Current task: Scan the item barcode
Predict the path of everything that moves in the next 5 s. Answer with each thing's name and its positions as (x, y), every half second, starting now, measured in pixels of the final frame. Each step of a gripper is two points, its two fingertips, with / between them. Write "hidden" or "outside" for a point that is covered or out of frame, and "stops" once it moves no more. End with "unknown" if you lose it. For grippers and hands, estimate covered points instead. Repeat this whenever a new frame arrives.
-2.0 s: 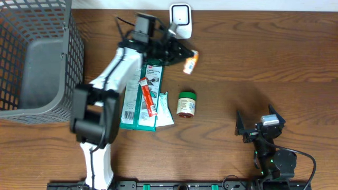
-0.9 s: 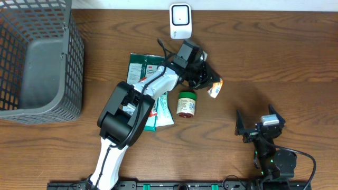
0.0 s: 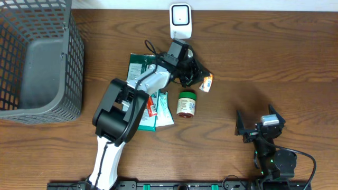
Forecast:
small orange and white box: (206, 82) (201, 81) stops
robot's left gripper: (206, 75)/(207, 74) (199, 74)/(201, 72) (187, 71)/(196, 59) (191, 54)/(201, 42) (111, 61)/(133, 52) (85, 68)/(108, 59) stops

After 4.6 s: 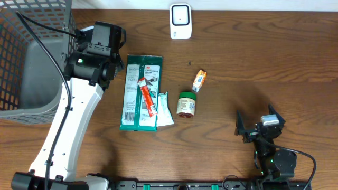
small orange and white box: (199, 80) (199, 80) (199, 80) (199, 80) (199, 80) (199, 80) (199, 80) (199, 81) (209, 83) (234, 83) (229, 87)
robot's right gripper: (238, 110)/(267, 105) (241, 108)/(270, 105) (264, 86)/(299, 87) (250, 69)/(272, 72) (228, 75)/(243, 78) (207, 77)/(222, 81) (193, 79)/(206, 82) (196, 77)/(204, 79) (206, 81)/(206, 81) (238, 79)/(239, 79) (219, 83)/(233, 86)

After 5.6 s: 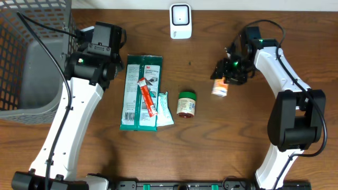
small orange and white box: (221, 86) (219, 86) (217, 86) (216, 85) (216, 85) (220, 84) (247, 51) hidden hidden (184, 21) (188, 17)
robot's right gripper: (211, 77)/(223, 81) (213, 83)/(225, 87) (216, 88)/(228, 91) (219, 86)/(230, 89) (218, 84)/(225, 87) (221, 86)/(221, 86) (250, 55)/(250, 55) (230, 9)/(230, 9) (180, 11)/(180, 11) (182, 17)/(182, 17) (187, 13)/(187, 13)

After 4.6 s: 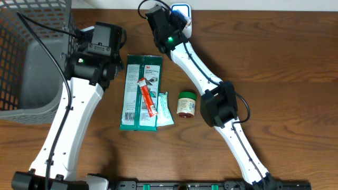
small orange and white box: (184, 21) (189, 16) (191, 17) (242, 42) (294, 66) (312, 100) (313, 114) (315, 122) stops
robot's right gripper: (182, 17)/(182, 17) (188, 13)/(188, 13) (190, 15)/(190, 15) (247, 11)/(247, 11) (320, 58)/(320, 58) (316, 100)/(318, 102) (304, 95)/(321, 115) (304, 78)/(322, 98) (262, 72)/(279, 87) (221, 91)/(241, 99) (192, 96)/(213, 99)

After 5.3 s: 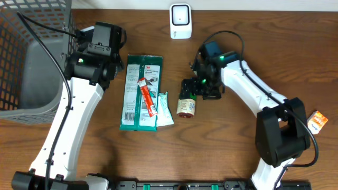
jar with green lid: (186, 104) (186, 104) (187, 105) (188, 105) (189, 102) (204, 88) hidden hidden hidden (228, 81) (228, 81)
robot's right gripper: (181, 97)/(202, 98) (177, 96)/(200, 99) (180, 98)/(199, 104) (180, 101)/(195, 105) (182, 98)/(195, 101) (199, 82)/(214, 84) (220, 75)/(234, 82) (217, 78)/(233, 86) (210, 78)/(232, 84) (244, 68)/(262, 80) (225, 73)/(239, 85)

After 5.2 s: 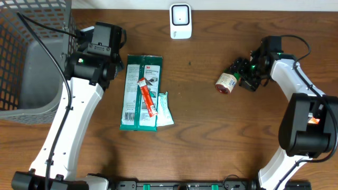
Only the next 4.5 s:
jar with green lid: (228, 81) (229, 81) (242, 79) hidden hidden (235, 80) (234, 81) (232, 83) stops
robot's right gripper: (226, 71)/(239, 83) (226, 72)/(234, 80) (238, 67)/(252, 73) (222, 72)/(237, 79) (219, 75)/(231, 84) (231, 68)/(243, 76) (228, 72)/(240, 78) (223, 71)/(244, 82) (225, 68)/(253, 74) (249, 70)/(278, 77)

